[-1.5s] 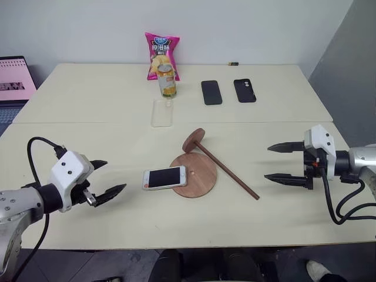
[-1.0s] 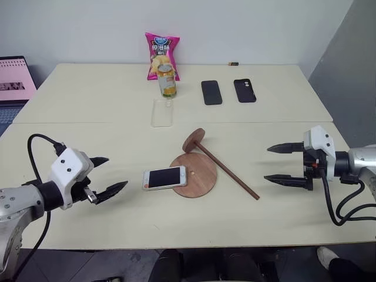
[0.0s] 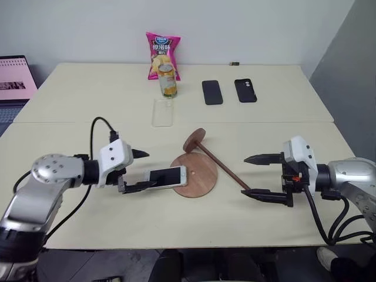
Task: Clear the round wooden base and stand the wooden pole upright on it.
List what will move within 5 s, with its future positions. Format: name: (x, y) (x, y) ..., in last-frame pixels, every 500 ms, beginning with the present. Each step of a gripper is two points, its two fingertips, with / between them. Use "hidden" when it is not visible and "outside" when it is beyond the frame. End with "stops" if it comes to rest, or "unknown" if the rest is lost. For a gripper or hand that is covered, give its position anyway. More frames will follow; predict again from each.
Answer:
white smartphone: (164, 178) (164, 178) (164, 178) (165, 177) (157, 175) (94, 151) (76, 156) (78, 159) stops
left gripper: (150, 155)/(157, 182) (157, 159)/(162, 185) (164, 163)/(166, 188) (170, 166)/(170, 188) (162, 163)/(163, 186) (91, 145)/(107, 157) (71, 153)/(90, 157) (71, 150)/(91, 156) (73, 133)/(96, 151) (106, 143)/(123, 165) (139, 152)/(150, 178)
right gripper: (244, 160)/(240, 192) (243, 162)/(238, 193) (241, 163)/(237, 194) (240, 164)/(235, 195) (239, 166)/(234, 197) (219, 151)/(215, 184) (195, 140)/(194, 177) (196, 143)/(197, 180) (206, 143)/(205, 177) (210, 148)/(207, 172) (215, 153)/(208, 167)

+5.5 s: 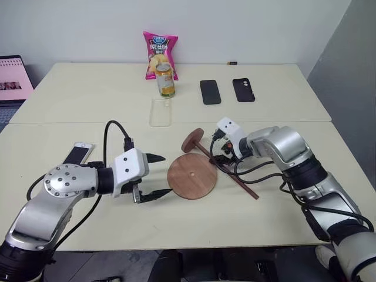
wooden pole with disc top: (217, 161) (221, 154) (212, 141) (197, 124) (183, 115) (181, 122) (180, 127) (183, 129) (184, 132) (186, 132) (188, 132)
left gripper: (166, 159)/(173, 189) (167, 157)/(174, 187) (161, 160)/(170, 189) (152, 165)/(162, 193) (146, 170)/(159, 197) (146, 171)/(158, 198) (146, 170)/(157, 198) (148, 170)/(159, 198) (150, 170)/(160, 197) (150, 167)/(162, 194) (151, 164)/(163, 191)
right gripper: (217, 156)/(209, 161) (219, 151)/(212, 157) (208, 141)/(202, 146) (190, 127)/(185, 133) (175, 120)/(171, 126) (174, 127)/(170, 133) (174, 132)/(170, 138) (176, 135)/(172, 140) (178, 137)/(174, 142) (185, 142)/(179, 154) (192, 148)/(183, 167)

